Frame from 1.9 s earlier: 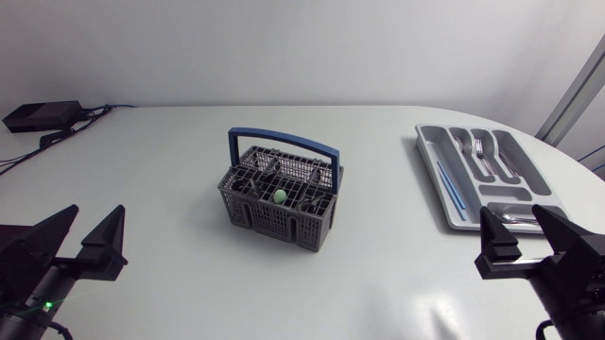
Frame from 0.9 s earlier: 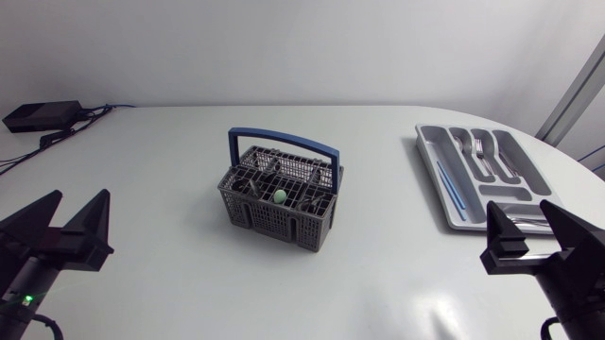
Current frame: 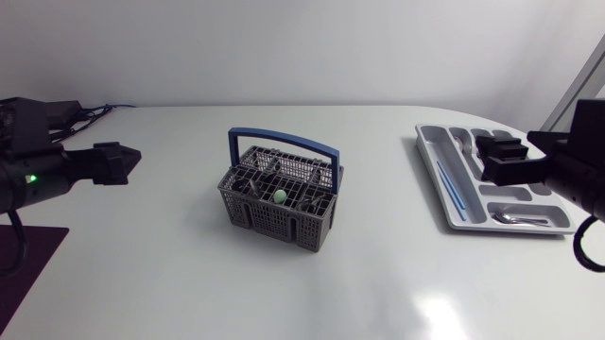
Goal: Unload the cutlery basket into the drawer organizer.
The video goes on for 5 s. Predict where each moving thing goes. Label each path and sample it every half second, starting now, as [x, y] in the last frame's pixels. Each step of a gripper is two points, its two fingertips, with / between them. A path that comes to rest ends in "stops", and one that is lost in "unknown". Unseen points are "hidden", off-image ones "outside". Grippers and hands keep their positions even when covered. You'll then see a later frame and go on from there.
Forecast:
robot's left gripper: [101, 165]/[147, 163] [131, 172]/[170, 185] [164, 183]/[193, 210] [178, 183]/[202, 213] [185, 188]/[206, 218] [186, 178]/[207, 209] [192, 170]/[213, 201] [206, 171]/[222, 203] [217, 164]/[232, 197] [229, 167]/[242, 198] [229, 167]/[240, 193]
robot's right gripper: [472, 141]/[527, 138] [432, 160]/[479, 153] [397, 214]/[431, 193] [371, 232]/[398, 201] [363, 241]/[388, 206] [359, 244]/[384, 208] [348, 249]/[372, 212] [336, 256]/[361, 218] [332, 261]/[356, 223] stops

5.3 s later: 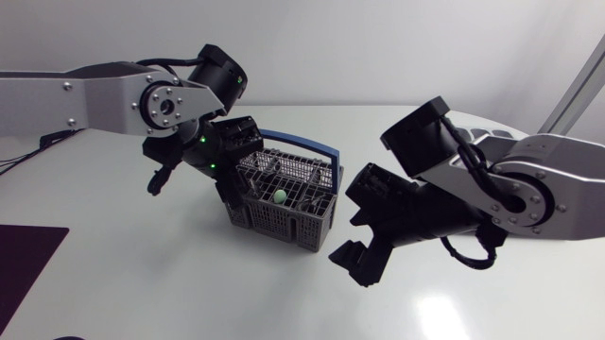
small metal teaspoon: [244, 194] hidden hidden hidden hidden [244, 191] [237, 177] [229, 161] [257, 171] [311, 214] [318, 219]
robot's left gripper: [230, 170]/[241, 193] [231, 172]/[240, 193] [233, 176]/[240, 190] [236, 182]/[238, 187] [237, 185]/[237, 185] [233, 173]/[233, 174] [221, 152]/[221, 153] [214, 142]/[214, 142] [236, 150]/[236, 151] [290, 194]/[290, 194] [313, 210]/[313, 211]
robot's right gripper: [329, 263]/[353, 225] [327, 261]/[352, 223] [328, 262]/[352, 224] [329, 265]/[353, 227] [328, 267]/[351, 228] [321, 270]/[344, 230] [319, 272]/[342, 231] [321, 272]/[345, 231] [330, 258]/[357, 213] [337, 253]/[365, 207] [328, 243]/[355, 202]

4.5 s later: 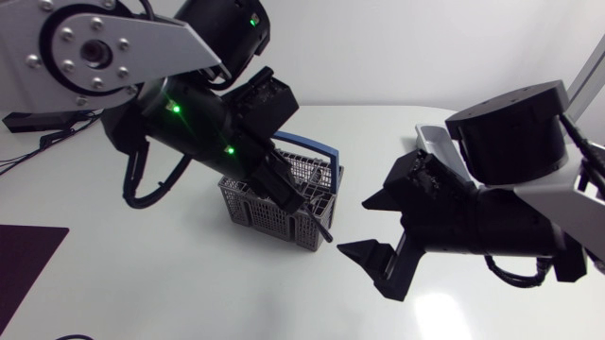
small metal teaspoon: [311, 214] [318, 219] [326, 224] [328, 218] [329, 220] [341, 226] [393, 225] [443, 223] [488, 216] [524, 212] [523, 215]
robot's left gripper: [290, 194]/[290, 194] [313, 210]/[313, 211] [316, 213]/[316, 214] [314, 210]/[314, 210] [311, 205]/[317, 208] [286, 152]/[309, 157] [239, 133]/[263, 135] [221, 158]/[246, 162] [213, 169]/[241, 177] [212, 173]/[241, 184] [215, 181]/[246, 196]
robot's right gripper: [337, 253]/[365, 207] [328, 243]/[355, 202] [323, 235]/[346, 201] [327, 222]/[333, 213] [325, 222]/[326, 221] [333, 232]/[333, 232] [385, 221]/[386, 220] [429, 232]/[429, 232] [476, 233]/[476, 232] [515, 219]/[515, 218] [522, 218]/[522, 218]

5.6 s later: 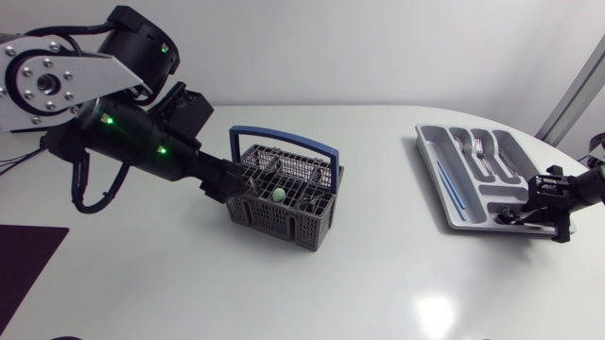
robot's left gripper: [209, 182]/[246, 201] [209, 187]/[252, 192] [211, 197]/[254, 192] [204, 197]/[246, 191] [203, 201]/[244, 197] [203, 197]/[244, 194] [215, 184]/[257, 181] [219, 186]/[260, 182] [221, 193]/[261, 189] [234, 201]/[268, 196] [240, 196]/[267, 189]
robot's right gripper: [521, 224]/[521, 214] [513, 215]/[515, 199] [475, 214]/[480, 193] [420, 240]/[427, 214] [382, 246]/[396, 218] [379, 245]/[394, 218] [371, 246]/[387, 219] [364, 249]/[379, 222] [359, 244]/[374, 217] stops

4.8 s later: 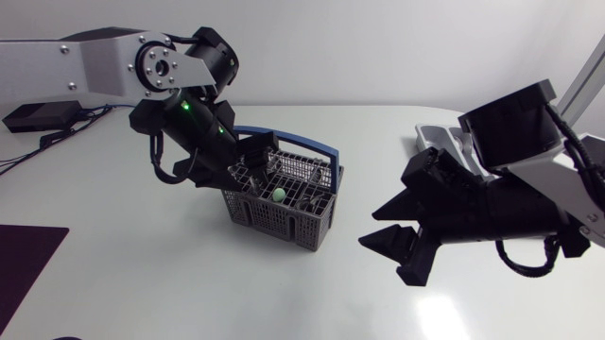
small metal teaspoon: [255, 195] [255, 195] [255, 195] [255, 195] [255, 195] [255, 195] [255, 188] [250, 175] [244, 163] [264, 181] [306, 233]
robot's left gripper: [239, 196]/[268, 189] [240, 197]/[265, 189] [246, 202]/[265, 197] [252, 197]/[266, 192] [253, 195]/[261, 192] [256, 194]/[257, 194] [258, 192]/[259, 192] [246, 169]/[247, 169] [231, 144]/[232, 144] [257, 174]/[258, 174] [299, 234]/[299, 234]
robot's right gripper: [358, 246]/[374, 219] [358, 246]/[374, 219] [354, 247]/[369, 220] [352, 247]/[367, 220] [350, 252]/[365, 225] [350, 251]/[365, 224] [348, 251]/[364, 224] [349, 255]/[364, 228] [347, 257]/[362, 230] [355, 258]/[372, 224] [353, 276]/[369, 228]

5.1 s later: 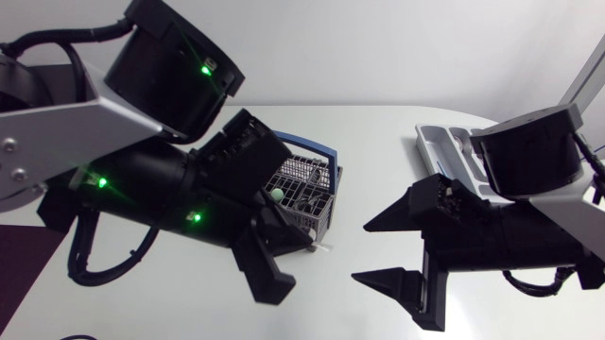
small metal teaspoon: [315, 244] [345, 285] [349, 290] [353, 294] [356, 293] [425, 252] [472, 228] [505, 215] [531, 207] [528, 215] [525, 221]
robot's left gripper: [305, 251]/[306, 251] [330, 298]/[331, 299] [331, 306]/[331, 307] [330, 304]/[330, 312] [322, 198]/[340, 226] [270, 188]/[291, 206] [255, 188]/[276, 205] [249, 191]/[271, 206] [240, 194]/[269, 211] [235, 206]/[268, 225] [242, 197]/[263, 229]
robot's right gripper: [351, 282]/[365, 231] [343, 318]/[347, 256] [339, 312]/[340, 279] [340, 304]/[340, 301] [356, 305]/[356, 305] [426, 253]/[426, 253] [487, 224]/[487, 224] [522, 203]/[522, 203] [532, 214]/[532, 213] [532, 227]/[536, 208] [500, 228]/[505, 202]

